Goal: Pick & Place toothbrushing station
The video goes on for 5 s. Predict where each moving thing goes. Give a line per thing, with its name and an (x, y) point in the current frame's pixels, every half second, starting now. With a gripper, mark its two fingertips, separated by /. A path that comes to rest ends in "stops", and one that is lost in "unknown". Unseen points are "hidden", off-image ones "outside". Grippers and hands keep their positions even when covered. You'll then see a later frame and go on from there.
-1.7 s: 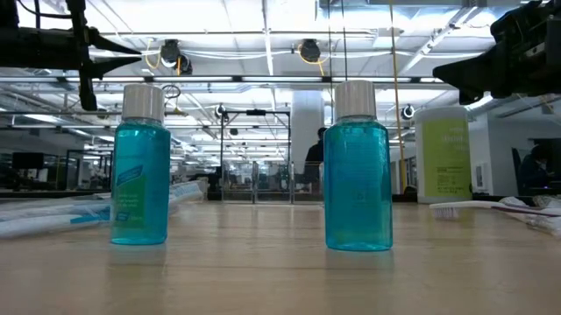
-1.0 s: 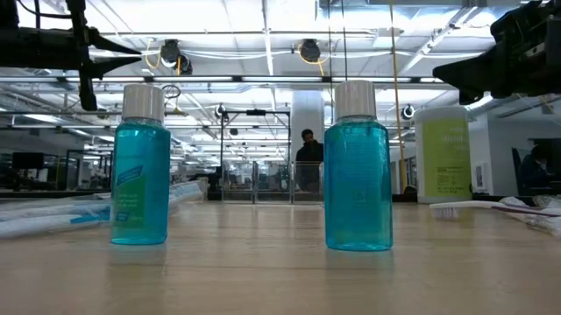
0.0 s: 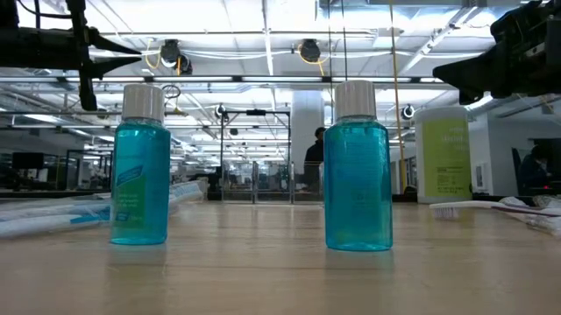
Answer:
robot's left gripper: (141, 57)/(141, 52) (141, 57)/(141, 52) (141, 57)/(141, 52) (141, 57)/(141, 52) (138, 38)/(137, 33) (144, 55)/(143, 50) (142, 74)/(142, 69) (144, 83)/(144, 81) (147, 75)/(147, 74) (152, 90)/(152, 89) (154, 103)/(154, 101)
robot's right gripper: (438, 84)/(438, 84) (438, 84)/(438, 84) (438, 84)/(438, 84) (438, 84)/(438, 84) (438, 84)/(438, 84) (438, 82)/(438, 82) (437, 83)/(437, 83) (438, 83)/(438, 83) (437, 86)/(436, 88) (453, 86)/(444, 101) (548, 167)/(556, 169)

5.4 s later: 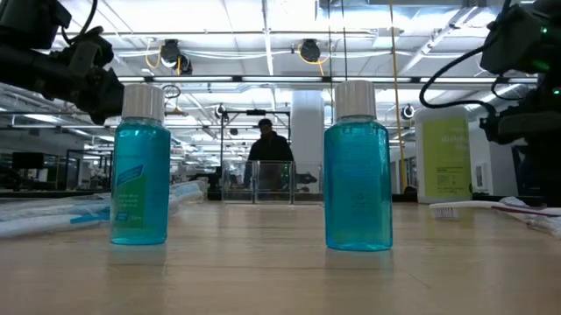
wrapped purple and white toothbrush: (549, 203) (549, 203) (546, 202) (467, 154) (374, 102) (334, 95) (330, 112) (330, 108) (318, 110) (309, 133) (299, 156)
robot's left gripper: (155, 109)/(155, 107) (155, 111)/(155, 109) (155, 111)/(155, 109) (155, 110)/(155, 109) (155, 110)/(155, 109) (154, 112)/(155, 110) (150, 123)/(150, 122) (152, 118)/(152, 117) stops
robot's right gripper: outside outside (541, 204)/(542, 204) (415, 121)/(415, 121) (352, 44)/(352, 45) (326, 44)/(326, 44) (341, 78)/(341, 78) (334, 61)/(334, 62) (320, 79)/(320, 79) (302, 102)/(302, 103) (300, 126)/(300, 126)

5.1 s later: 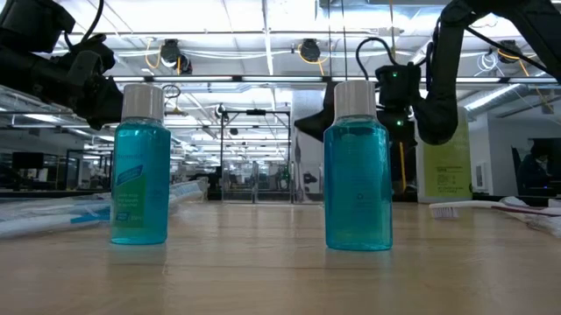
robot's right gripper: (299, 126)/(299, 127) (299, 129)/(301, 132) (301, 135)/(305, 140) (300, 126)/(307, 133) (317, 117)/(317, 129) (328, 156)/(328, 163) (325, 157)/(327, 161) (328, 158)/(330, 159) (421, 148)/(425, 158) (530, 161)/(545, 170) (546, 181)/(559, 185)

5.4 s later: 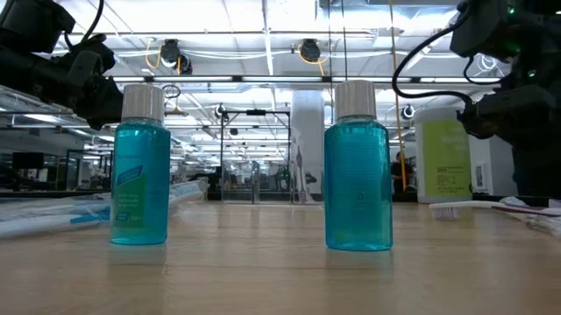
wrapped purple and white toothbrush: (538, 211) (538, 211) (538, 211) (538, 211) (538, 209) (530, 194) (495, 169) (432, 147) (381, 128) (368, 122) (366, 113)
robot's right gripper: (545, 190)/outside outside outside (555, 214)/outside (555, 212)/(559, 211) (516, 188)/(520, 189) (438, 142)/(440, 146) (383, 108)/(384, 112) (347, 77)/(348, 79) (354, 78)/(355, 80) (375, 61)/(375, 64)

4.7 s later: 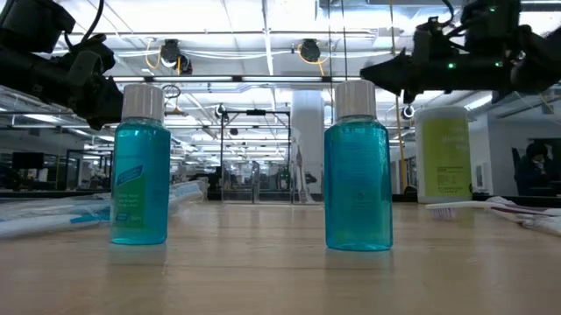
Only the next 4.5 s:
wrapped purple and white toothbrush: (363, 120) (367, 109) (366, 93) (363, 88) (349, 82) (328, 94) (316, 119) (319, 135) (319, 141) (320, 146)
robot's right gripper: (362, 71)/(362, 74) (376, 61)/(376, 63) (381, 41)/(381, 44) (380, 36)/(380, 38) (367, 35)/(367, 37) (334, 53)/(335, 55) (323, 81)/(324, 83) (322, 97)/(323, 99) (320, 100)/(321, 102) (320, 104)/(321, 106)

